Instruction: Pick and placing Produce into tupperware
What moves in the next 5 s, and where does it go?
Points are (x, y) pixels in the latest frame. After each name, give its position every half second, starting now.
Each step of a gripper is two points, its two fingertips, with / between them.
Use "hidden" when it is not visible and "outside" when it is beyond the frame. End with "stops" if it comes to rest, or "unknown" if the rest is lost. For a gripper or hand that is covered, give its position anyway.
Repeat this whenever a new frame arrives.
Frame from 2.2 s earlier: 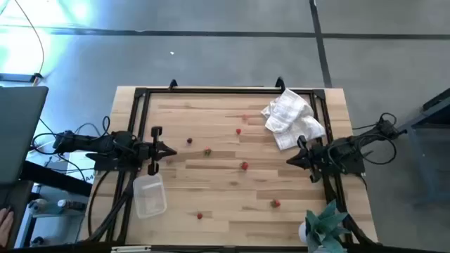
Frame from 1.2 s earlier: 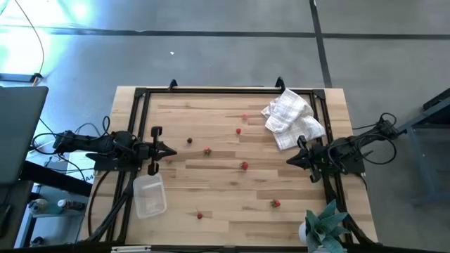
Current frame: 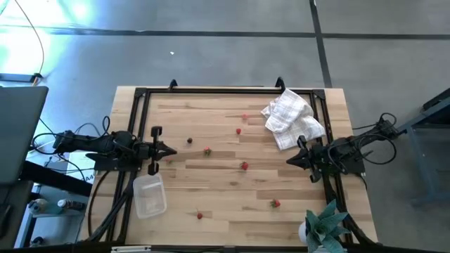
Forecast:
clear plastic container: (149, 195) (149, 195) (149, 195) (149, 195) (149, 195) (149, 195) (149, 195) (149, 195) (149, 195) (151, 195) (158, 195)
robot's left gripper: (177, 154)/(177, 154) (171, 146)/(171, 146) (118, 129)/(118, 129) (161, 141)/(161, 141) (144, 161)/(144, 161) (137, 171)/(137, 171) (119, 183)/(119, 183) (128, 194)/(128, 194) (131, 197)/(131, 197) (133, 198)/(133, 198) (143, 204)/(143, 204)

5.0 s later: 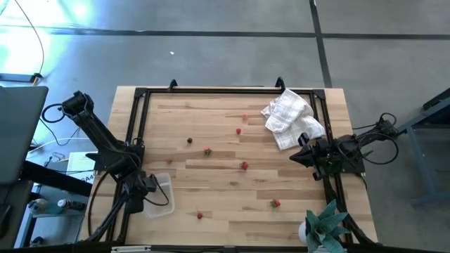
clear plastic container: (157, 195) (173, 191) (191, 179) (198, 176) (204, 175) (216, 177) (219, 177) (222, 177) stops
robot's left gripper: (142, 204)/(142, 204) (160, 205)/(160, 205) (178, 192)/(178, 192) (181, 182)/(181, 182) (191, 173)/(191, 173) (195, 171)/(195, 171) (193, 185)/(193, 185) (206, 190)/(206, 190) (202, 188)/(202, 188) (201, 170)/(201, 170) (195, 111)/(195, 111)

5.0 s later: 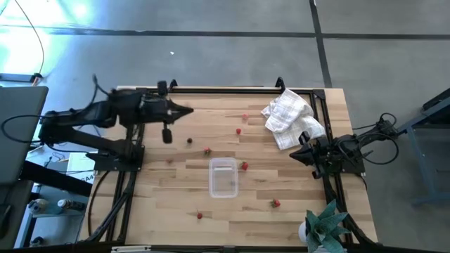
robot's left gripper: (195, 110)/(195, 110) (193, 118)/(193, 118) (198, 117)/(198, 117) (193, 123)/(193, 123) (192, 125)/(192, 125) (183, 126)/(183, 126) (189, 126)/(189, 126) (187, 128)/(187, 128) (185, 129)/(190, 133) (188, 136)/(194, 138) (186, 138)/(192, 141)
robot's right gripper: (290, 155)/(290, 155) (297, 150)/(297, 150) (320, 130)/(320, 130) (318, 129)/(318, 129) (301, 142)/(301, 142) stops

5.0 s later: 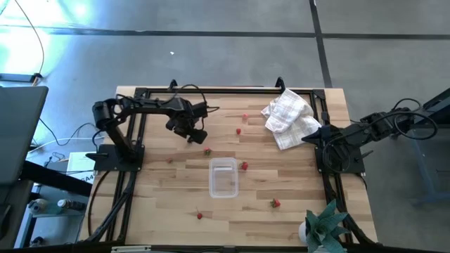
robot's left gripper: (186, 138)/(192, 141) (186, 139)/(192, 142) (186, 140)/(193, 144) (187, 140)/(193, 144) (190, 141)/(193, 143) (187, 141)/(191, 144) (187, 142)/(191, 144) (191, 142)/(193, 145) (217, 131)/(218, 135) (230, 153)/(228, 158) (228, 169)/(226, 173)

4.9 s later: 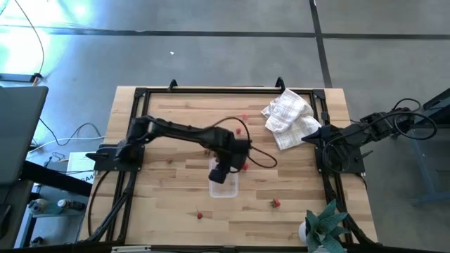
robot's left gripper: (229, 168)/(227, 172) (233, 168)/(231, 172) (231, 168)/(229, 172) (231, 169)/(229, 173) (231, 168)/(229, 173) (233, 168)/(231, 173) (232, 167)/(229, 174) (225, 162)/(222, 169) (202, 149)/(200, 155) (177, 147)/(175, 154) (170, 159)/(166, 165)

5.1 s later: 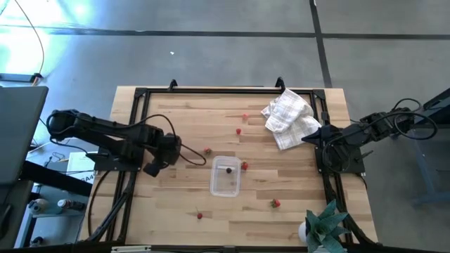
robot's left gripper: (171, 159)/(167, 165) (170, 149)/(170, 155) (166, 150)/(171, 152) (161, 152)/(168, 152) (164, 158)/(171, 156) stops

